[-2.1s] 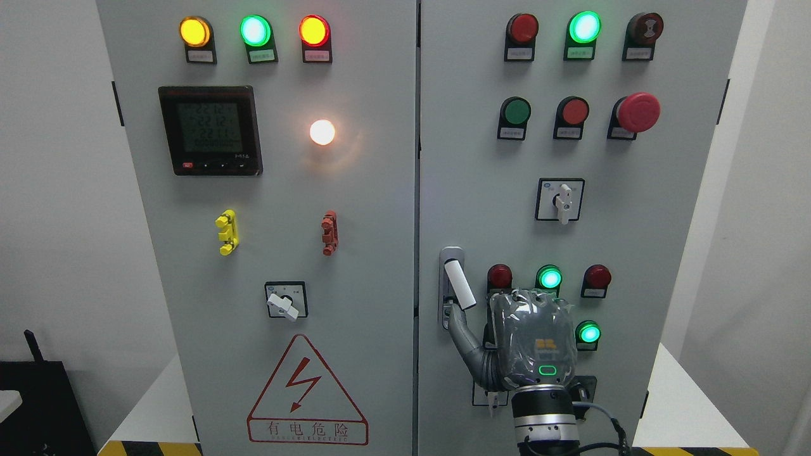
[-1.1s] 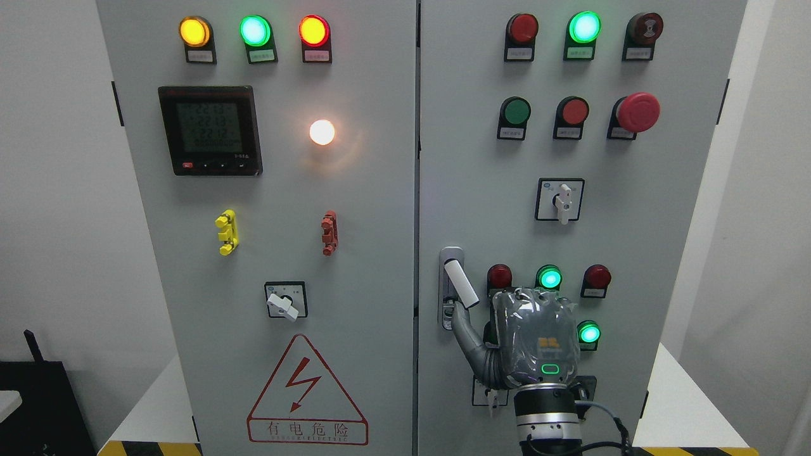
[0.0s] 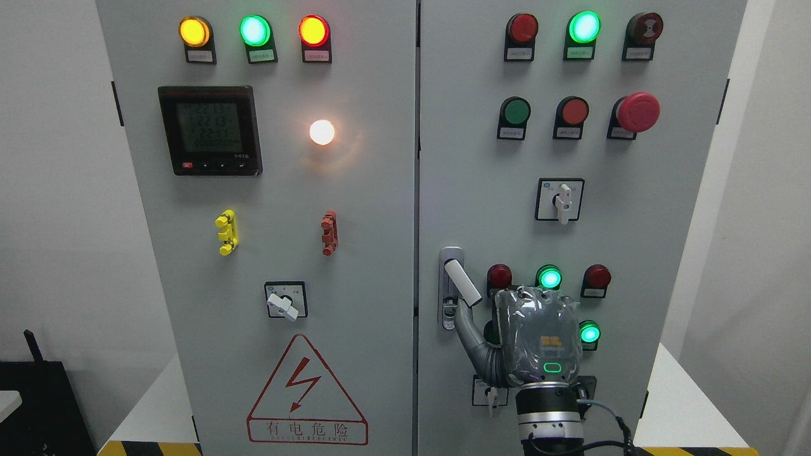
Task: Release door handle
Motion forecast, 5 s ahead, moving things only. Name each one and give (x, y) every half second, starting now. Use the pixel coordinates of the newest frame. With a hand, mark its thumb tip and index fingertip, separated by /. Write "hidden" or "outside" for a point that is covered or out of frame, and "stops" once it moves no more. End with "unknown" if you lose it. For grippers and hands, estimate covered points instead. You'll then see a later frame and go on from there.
grey five-fingered robot hand: (461, 300)/(497, 298) (463, 299)/(499, 296) (464, 298)/(501, 295) (465, 296)/(502, 294) (466, 295)/(502, 293) (468, 294)/(503, 291) (470, 293)/(506, 290) stops

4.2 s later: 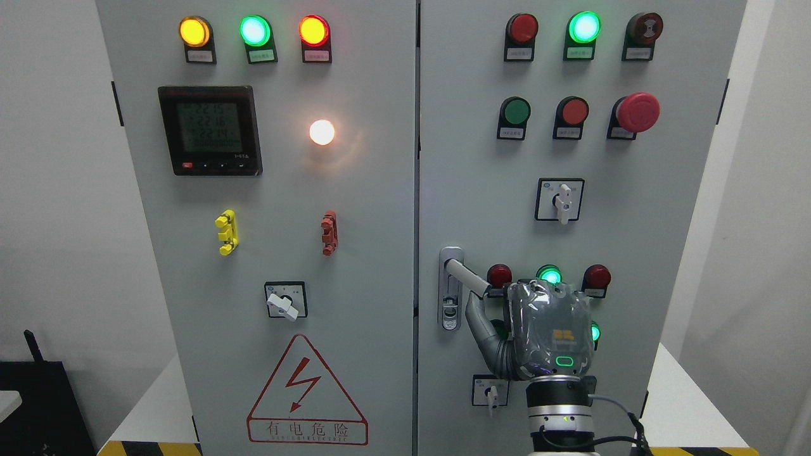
grey five-fingered robot hand: (473, 291)/(508, 290) (473, 290)/(509, 289) (474, 289)/(509, 287) (475, 287)/(510, 286) (477, 286)/(511, 285) (477, 286)/(511, 284) (478, 286)/(512, 284) (478, 286)/(512, 284) (478, 285)/(512, 284) (477, 289)/(511, 289) (468, 309)/(502, 307)

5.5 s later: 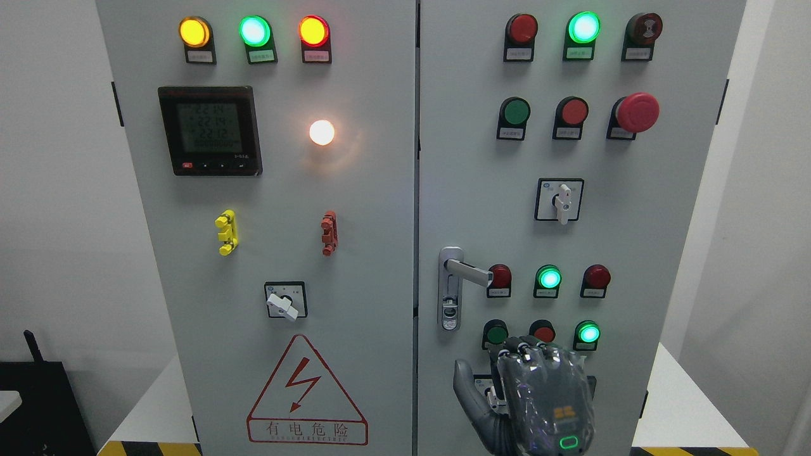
grey five-fingered robot hand: (460, 361)/(494, 348) (492, 373)/(524, 357) (521, 384)/(552, 366) (547, 385)/(576, 366) (573, 371)/(603, 361) (590, 354)/(612, 353) (603, 334)/(613, 322) (609, 316)/(621, 306) (596, 312)/(605, 294) (582, 308)/(590, 283) (564, 306)/(571, 277)

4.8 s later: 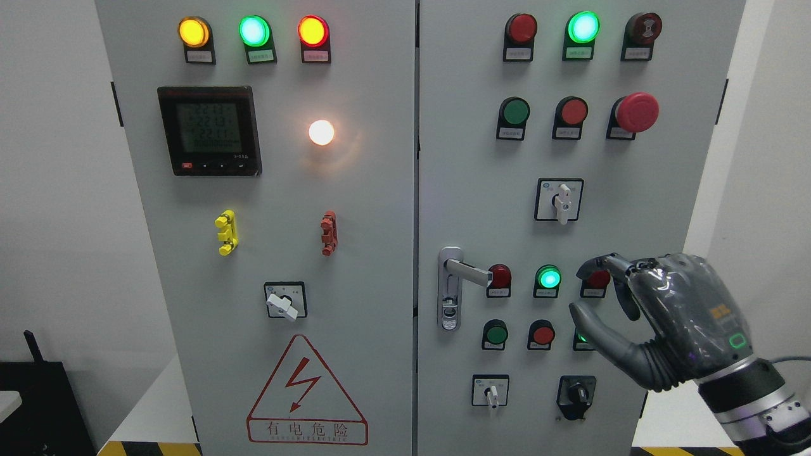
grey five-fingered robot hand: (574, 305)/(580, 276) (549, 307)/(557, 278) (524, 315)/(532, 282) (506, 301)/(510, 257) (495, 291)/(497, 252) (491, 283)/(493, 252) (492, 276)/(498, 250) (489, 275)/(495, 252) (484, 275)/(493, 253) stops

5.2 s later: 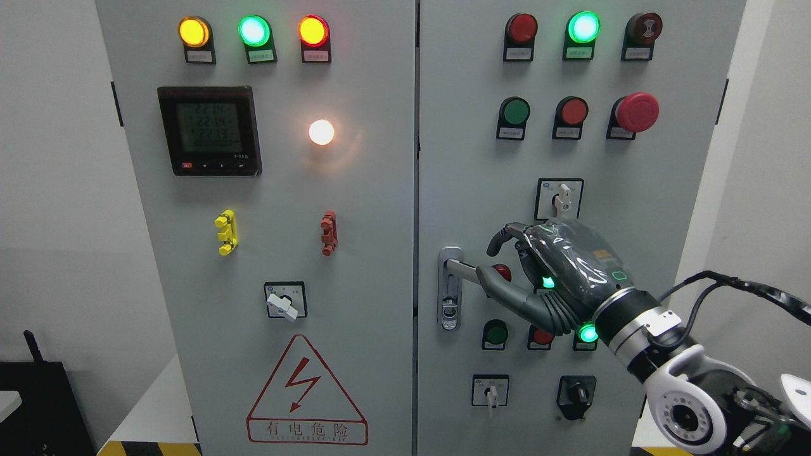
grey five-fingered robot hand: (480, 269)/(490, 252) (472, 270)/(482, 255) (467, 273)/(478, 259) (465, 274)/(476, 261) (465, 274)/(476, 262) (466, 274)/(479, 264) (469, 274)/(481, 263) (470, 276)/(482, 265) stops

